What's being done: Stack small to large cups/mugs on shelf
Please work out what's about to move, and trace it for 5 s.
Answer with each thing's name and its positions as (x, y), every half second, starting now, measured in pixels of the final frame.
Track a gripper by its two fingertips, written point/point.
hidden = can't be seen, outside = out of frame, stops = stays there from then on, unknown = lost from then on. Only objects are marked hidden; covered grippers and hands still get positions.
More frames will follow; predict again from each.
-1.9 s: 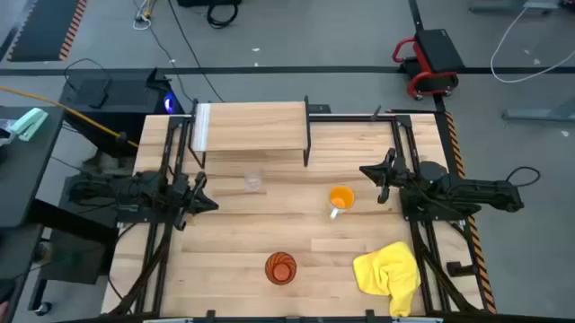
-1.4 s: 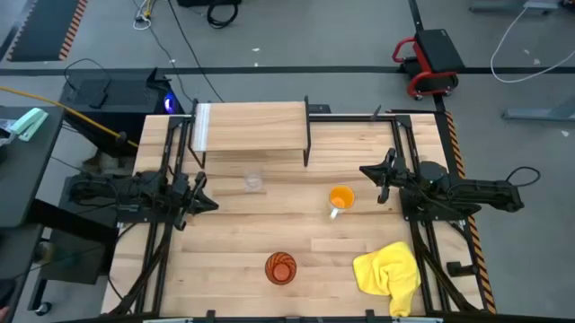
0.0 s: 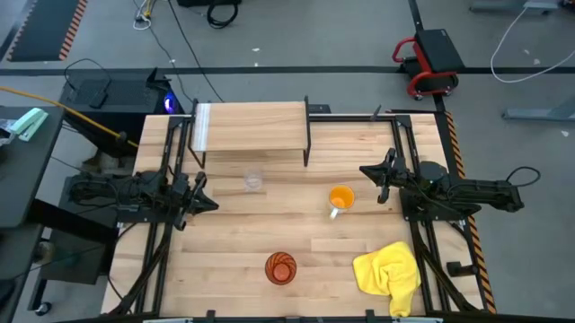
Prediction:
robot's right gripper: (359, 168)/(359, 168) (359, 168)/(359, 168) (359, 168)/(359, 167) (359, 168)/(359, 167) (359, 168)/(359, 167) (359, 168)/(359, 168) (359, 168)/(359, 167) (359, 168)/(359, 167) (373, 181)/(372, 181) (357, 202)/(357, 201) (321, 236)/(321, 235)

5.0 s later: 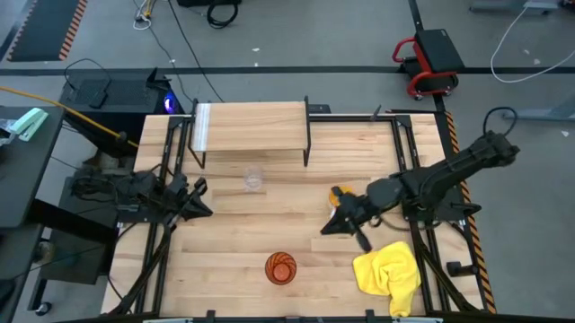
amber translucent tumbler: (280, 268) (280, 268) (280, 268) (280, 268) (280, 266) (278, 254) (274, 230) (273, 218) stops
robot's left gripper: (212, 214)/(210, 215) (216, 224)/(215, 225) (221, 226)/(220, 227) (224, 227)/(223, 229) (225, 226)/(224, 227) (225, 225)/(224, 227) (227, 221)/(226, 223) (229, 216)/(228, 218) (229, 214)/(229, 215) (230, 209)/(230, 211) (231, 209)/(230, 210)
robot's right gripper: (321, 236)/(321, 235) (318, 248)/(318, 247) (308, 267)/(308, 266) (298, 291)/(298, 290) (286, 302)/(286, 301) (280, 273)/(280, 273) (274, 248)/(274, 248) (275, 235)/(275, 235) (282, 246)/(282, 245) (300, 182)/(300, 181) (301, 182)/(301, 182)

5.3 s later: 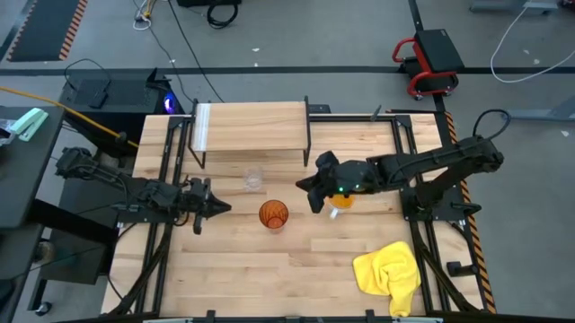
amber translucent tumbler: (273, 216) (273, 216) (273, 216) (273, 216) (273, 216) (273, 216) (276, 218) (279, 221) (280, 208) (279, 180) (281, 145)
robot's left gripper: (231, 207)/(231, 208) (235, 204)/(235, 205) (240, 206)/(240, 208) (244, 211)/(244, 215) (253, 217)/(253, 223) (261, 219)/(261, 225) stops
robot's right gripper: (296, 185)/(296, 185) (298, 188)/(298, 187) (291, 194)/(295, 189) (285, 190)/(289, 184) (284, 200)/(288, 193) (285, 208)/(288, 201) (284, 215)/(288, 207) (284, 212)/(287, 206) (284, 202)/(284, 202) (283, 180)/(283, 180) (290, 127)/(290, 127)

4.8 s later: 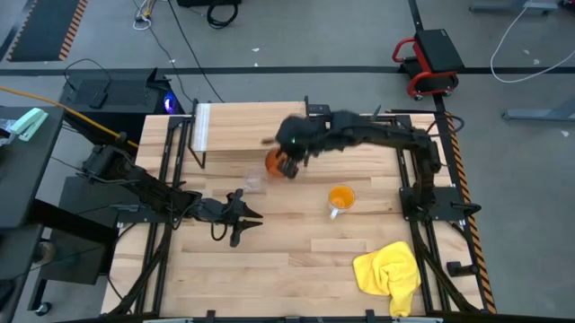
amber translucent tumbler: (279, 162) (285, 119) (287, 116) (288, 108) (290, 109) (289, 108) stops
robot's left gripper: (262, 218)/(262, 224) (265, 212)/(265, 218) (270, 153)/(272, 158) (260, 113)/(261, 117) (273, 108)/(274, 112) (270, 109)/(272, 112) stops
robot's right gripper: (285, 149)/(285, 149) (296, 107)/(296, 107) (297, 104)/(298, 104) (300, 95)/(300, 95) (303, 93)/(303, 93) (297, 97)/(297, 97) stops

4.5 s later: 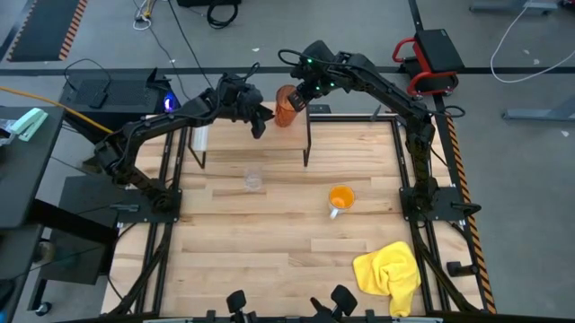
robot's right gripper: (295, 96)/(298, 94) (294, 95)/(297, 93) (294, 95)/(297, 93) (293, 94)/(295, 91) (290, 93)/(295, 88) (299, 82)/(305, 77) (312, 101)/(316, 96) (317, 103)/(320, 101) (304, 108)/(305, 107) (299, 107)/(299, 107) (298, 108)/(298, 107)

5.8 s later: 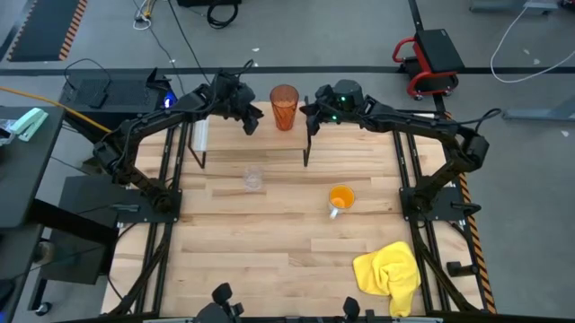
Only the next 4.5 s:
robot's left gripper: (261, 113)/(263, 116) (257, 118)/(259, 121) (250, 119)/(252, 122) (247, 124)/(249, 126) (244, 125)/(245, 127) (235, 127)/(237, 128) (232, 128)/(233, 130) (234, 135)/(235, 136) (238, 141)/(239, 142) (237, 145)/(237, 147)
robot's right gripper: (299, 110)/(300, 109) (302, 110)/(302, 109) (301, 113)/(301, 112) (300, 114)/(301, 113) (300, 114)/(301, 113) (300, 115)/(300, 114) (297, 120)/(298, 120) (299, 123)/(299, 122) stops

